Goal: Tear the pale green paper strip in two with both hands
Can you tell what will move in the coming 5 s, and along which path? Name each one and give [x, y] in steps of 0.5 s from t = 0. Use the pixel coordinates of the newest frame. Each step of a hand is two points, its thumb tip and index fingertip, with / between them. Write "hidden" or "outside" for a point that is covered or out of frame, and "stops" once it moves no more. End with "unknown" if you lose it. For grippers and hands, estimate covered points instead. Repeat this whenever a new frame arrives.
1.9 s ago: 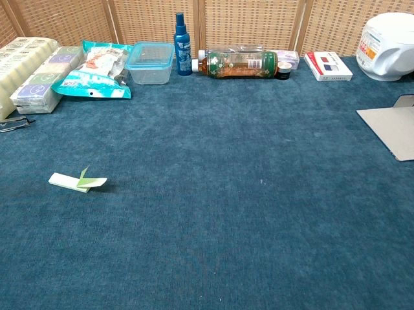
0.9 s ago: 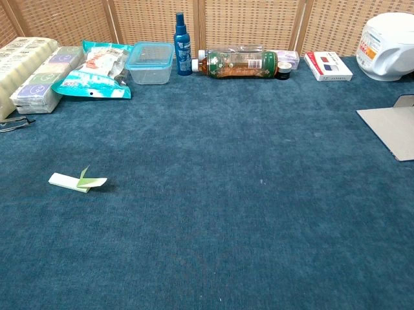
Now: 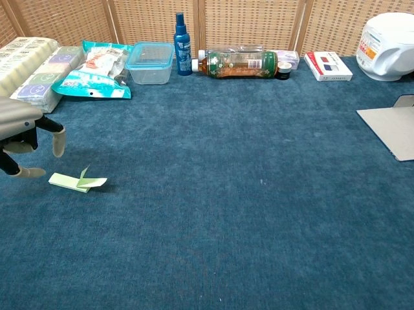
pale green paper strip: [70, 182] [70, 182] [70, 182] [70, 182] [67, 182] [64, 172] [54, 143] [42, 117] [63, 98] [125, 91] [170, 85]
pale green paper piece: [89, 180] [89, 180] [89, 180] [89, 180] [84, 182] [79, 171] [66, 138] [47, 103] [65, 80] [132, 73] [183, 66]
left robot hand: [44, 172]/[58, 155] [51, 186]/[65, 169] [52, 187]/[67, 171] [54, 189]/[67, 173] [54, 185]/[61, 175] [50, 175]/[56, 165] [40, 146]/[48, 135] [29, 119]/[41, 101] [49, 99]/[63, 79] [109, 90]/[121, 77] [153, 83]/[162, 75]
right robot hand: outside outside outside outside outside outside outside outside outside [387, 89]/[368, 28] [346, 80]/[336, 17]

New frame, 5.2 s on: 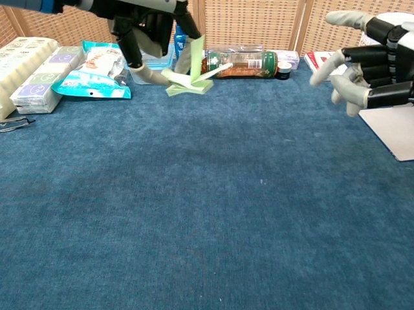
pale green paper strip: [186, 83] [197, 87] [199, 89] [201, 92] [203, 95] [208, 98] [214, 99] [216, 99] [215, 99] [212, 99] [209, 99]
pale green paper piece: [202, 64] [215, 68] [216, 70] [219, 73] [221, 77] [227, 80] [234, 80] [238, 80] [238, 81] [236, 82] [235, 83]
left robot hand: [169, 81]/[179, 73] [179, 85]/[190, 77] [181, 88]/[191, 79] [183, 90]/[193, 82] [185, 93]/[195, 85] [191, 96]/[201, 88] [197, 98]/[206, 89] [200, 98]/[209, 90] [199, 98]/[208, 90] [196, 99]/[205, 90] [194, 99]/[204, 90]
right robot hand: [333, 79]/[327, 18] [325, 86]/[322, 25] [300, 100]/[293, 45] [279, 97]/[272, 53] [261, 98]/[253, 59] [245, 99]/[235, 57] [231, 103]/[220, 60] [226, 107]/[216, 66] [225, 108]/[216, 72] [225, 103]/[216, 78] [227, 97]/[216, 84]

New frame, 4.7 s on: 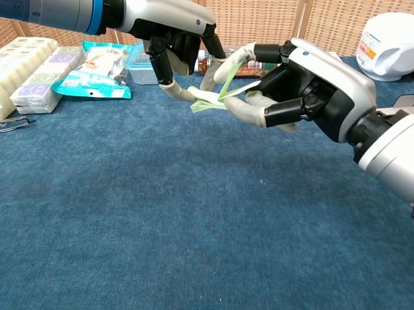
pale green paper strip: [211, 99] [208, 99] [208, 99] [208, 99] [208, 99] [209, 99] [210, 101] [211, 104] [209, 107] [205, 109] [194, 116]
pale green paper piece: [235, 83] [235, 84] [236, 84] [236, 85] [235, 85] [234, 84] [234, 85] [235, 88] [238, 91] [240, 94] [245, 93]
left robot hand: [195, 99]/[204, 90] [193, 99]/[203, 90] [192, 98]/[203, 89] [192, 98]/[202, 89] [193, 99]/[202, 90] [193, 98]/[203, 90] [194, 100]/[204, 92] [194, 103]/[204, 95] [193, 106]/[203, 98] [190, 110]/[199, 101] [179, 118]/[189, 109]
right robot hand: [226, 101]/[216, 80] [228, 95]/[217, 86] [231, 95]/[216, 87] [234, 94]/[215, 87] [236, 96]/[214, 87] [236, 96]/[213, 85] [239, 93]/[214, 88] [242, 91]/[217, 96] [243, 92]/[225, 106] [247, 92]/[232, 111] [254, 90]/[239, 108]

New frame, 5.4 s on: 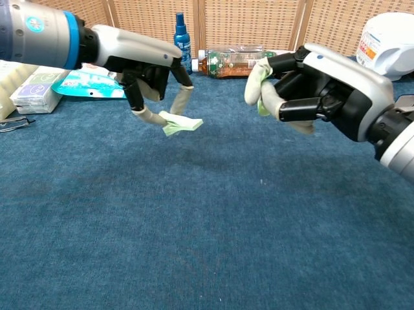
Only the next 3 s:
pale green paper strip: [179, 123] [139, 110] [140, 110] [193, 128] [197, 130] stops
pale green paper piece: [264, 89] [261, 125] [250, 164] stops
left robot hand: [166, 122]/[174, 115] [130, 114]/[132, 104] [121, 110]/[126, 94] [122, 104]/[152, 59] [89, 104]/[123, 46] outside outside
right robot hand: [266, 85]/[250, 102] [288, 91]/[263, 69] [318, 91]/[296, 44] [344, 82]/[323, 35] [376, 77]/[353, 28] [404, 81]/[384, 28] outside

